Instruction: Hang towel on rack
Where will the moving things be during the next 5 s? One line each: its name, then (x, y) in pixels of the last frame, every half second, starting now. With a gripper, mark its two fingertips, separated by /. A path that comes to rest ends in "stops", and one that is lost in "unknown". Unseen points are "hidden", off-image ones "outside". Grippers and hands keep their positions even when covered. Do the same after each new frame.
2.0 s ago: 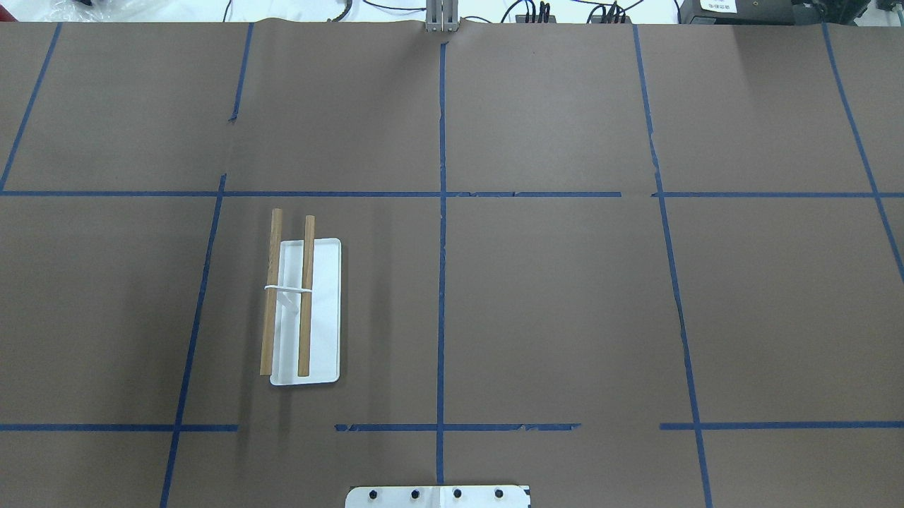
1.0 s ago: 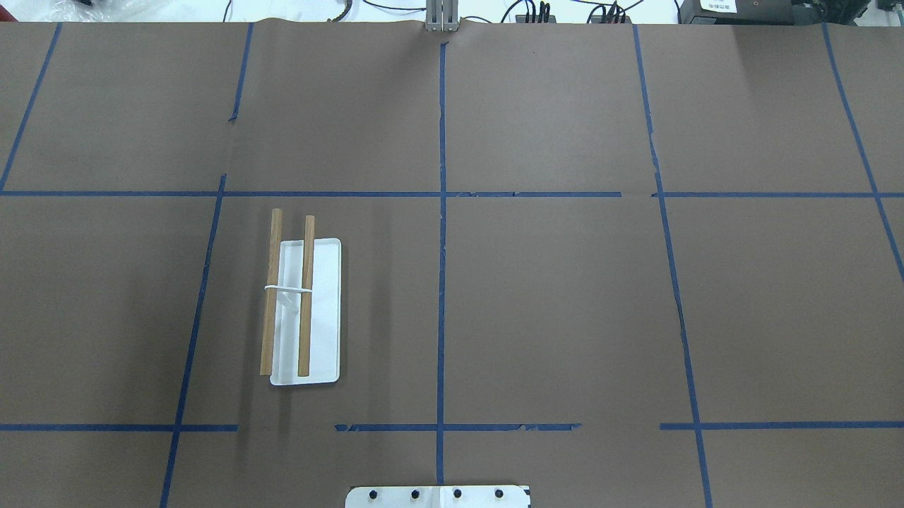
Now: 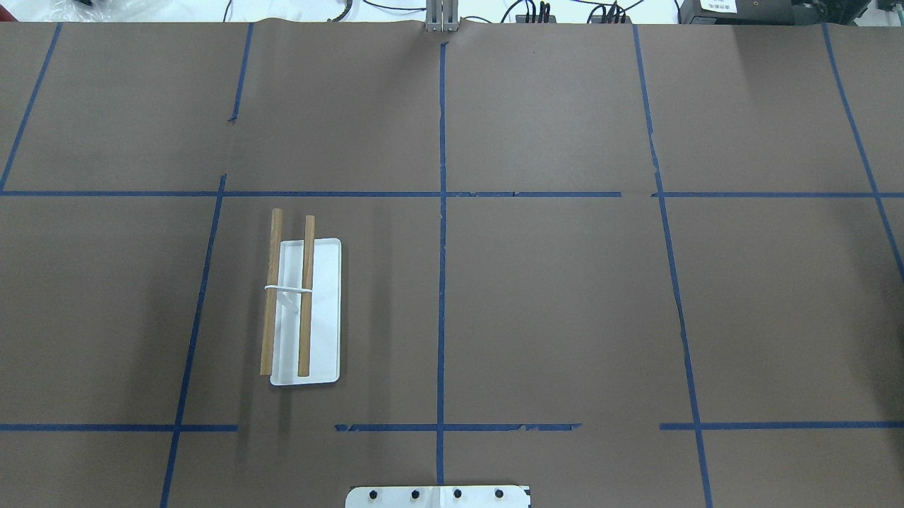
purple towel: hidden (807, 240) (667, 199) (538, 229) (494, 222) (490, 218) (486, 214) (488, 212) (484, 213) (464, 233) (426, 245)
robot's left gripper: outside outside (28, 96)/(69, 114) (201, 99)/(249, 84) (350, 140)/(388, 109) (419, 175)/(455, 137) (439, 192)/(475, 153) (457, 179)/(466, 170) (459, 174)/(460, 174) (442, 179)/(442, 178) (383, 185)/(384, 185)
robot's right gripper: outside (898, 174)/(900, 174) (719, 153)/(720, 152) (570, 178)/(571, 177) (513, 171)/(515, 171) (501, 162)/(503, 162) (500, 162)/(502, 161) (500, 162)/(501, 162) (500, 163)/(503, 162) (490, 179)/(533, 172) (534, 190)/(597, 178)

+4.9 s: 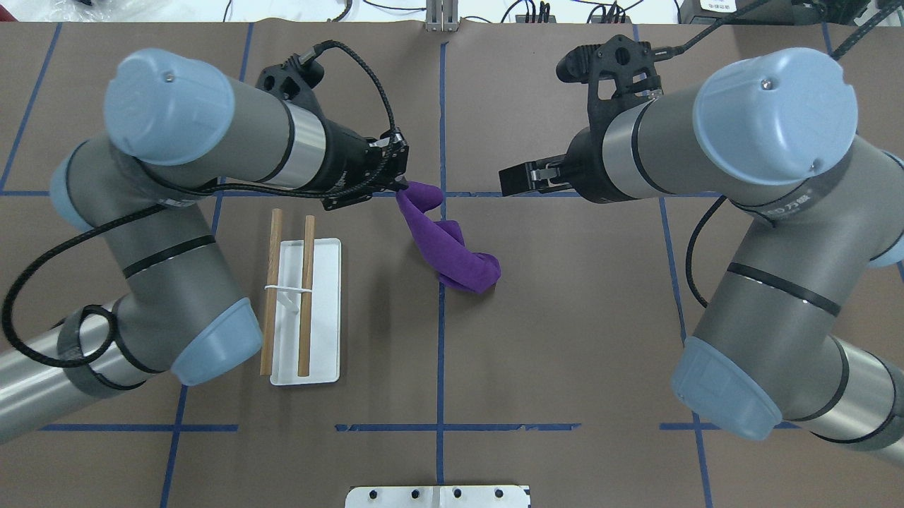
purple towel: (446, 244) (375, 247) (314, 246) (290, 243) (304, 244) stops
robot's left gripper: (405, 185)/(406, 184) (317, 198)/(317, 198) (214, 214)/(214, 214) (170, 224)/(172, 224) (140, 207)/(167, 219) outside/(42, 163) outside outside outside stops
robot's right gripper: (512, 188)/(576, 178) (595, 189)/(654, 170) (682, 185)/(736, 160) (726, 186)/(778, 158) (751, 175)/(806, 152) (860, 195)/outside outside outside stops

